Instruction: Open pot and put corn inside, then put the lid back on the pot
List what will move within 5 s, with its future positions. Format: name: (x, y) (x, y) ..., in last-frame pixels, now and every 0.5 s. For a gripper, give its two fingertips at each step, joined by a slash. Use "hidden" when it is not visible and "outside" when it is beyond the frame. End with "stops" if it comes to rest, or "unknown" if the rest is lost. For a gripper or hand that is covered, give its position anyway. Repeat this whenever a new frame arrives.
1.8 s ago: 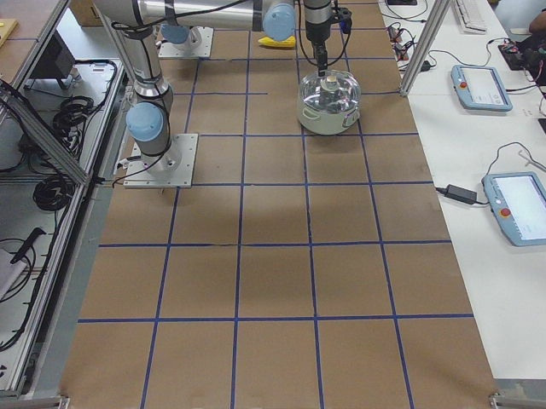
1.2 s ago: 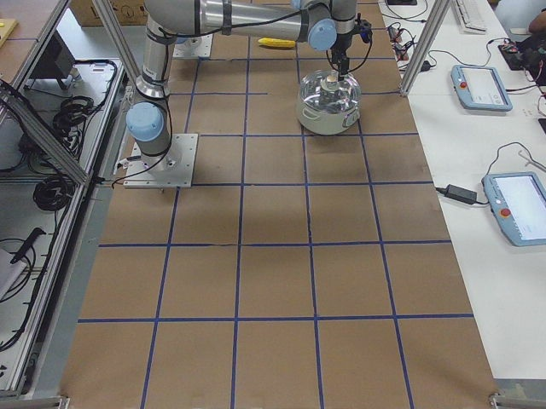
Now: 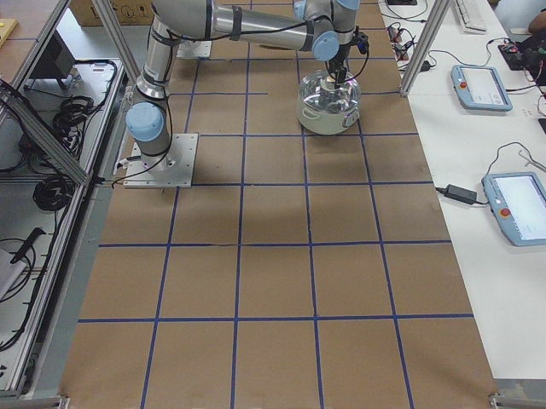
glass pot lid: (329, 90) (329, 90) (328, 80) (325, 66) (319, 71) (312, 78) (306, 85) (306, 91) (307, 102) (308, 109) (309, 110)
yellow corn cob: (277, 41) (277, 41) (277, 41) (277, 41) (277, 41) (277, 41) (277, 41) (281, 39) (291, 35) (304, 42) (321, 63)
robot's left gripper: outside outside outside outside (290, 5)/(290, 15) (287, 29)/(286, 39) (282, 38)/(281, 48) (282, 40)/(282, 44) (293, 34)/(293, 37) (312, 43)/(313, 46) (327, 64)/(328, 67)
robot's right gripper: (331, 73)/(337, 88) (330, 78)/(334, 88) (329, 76)/(332, 84) (326, 53)/(329, 61) (307, 49)/(311, 58) (303, 69)/(307, 78) (306, 71)/(310, 80) (307, 74)/(310, 83) (309, 88)/(311, 98) (309, 94)/(311, 104) (310, 95)/(312, 106)

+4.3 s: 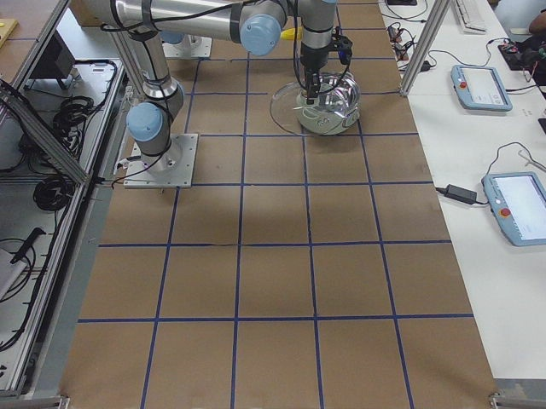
glass pot lid: (308, 108) (309, 110) (310, 111) (309, 111) (309, 111) (311, 108) (318, 100) (326, 92) stops
yellow corn cob: (297, 33) (314, 54) (330, 74) (334, 80) (334, 94) (335, 105) stops
robot's left gripper: (303, 36)/(304, 39) (322, 55)/(323, 59) (330, 72)/(332, 76) (335, 81)/(336, 85) (333, 77)/(336, 87) (337, 47)/(338, 58) (325, 7)/(325, 19) outside outside stops
robot's right gripper: (309, 93)/(311, 103) (310, 95)/(312, 105) (310, 96)/(312, 106) (310, 96)/(311, 107) (309, 96)/(311, 107) (310, 93)/(312, 104) (318, 77)/(321, 86) (328, 73)/(331, 81) (327, 78)/(331, 86) stops

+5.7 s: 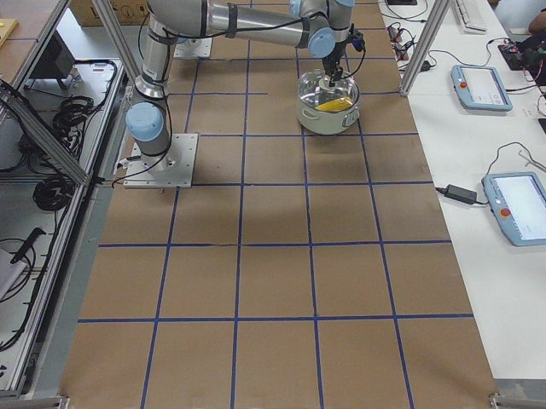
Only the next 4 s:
robot's right gripper: (328, 78)/(332, 86) (330, 77)/(334, 85) (331, 77)/(335, 85) (332, 78)/(336, 85) (332, 72)/(339, 86) (326, 66)/(333, 80) (309, 67)/(313, 83) (294, 62)/(297, 79) (296, 63)/(297, 80)

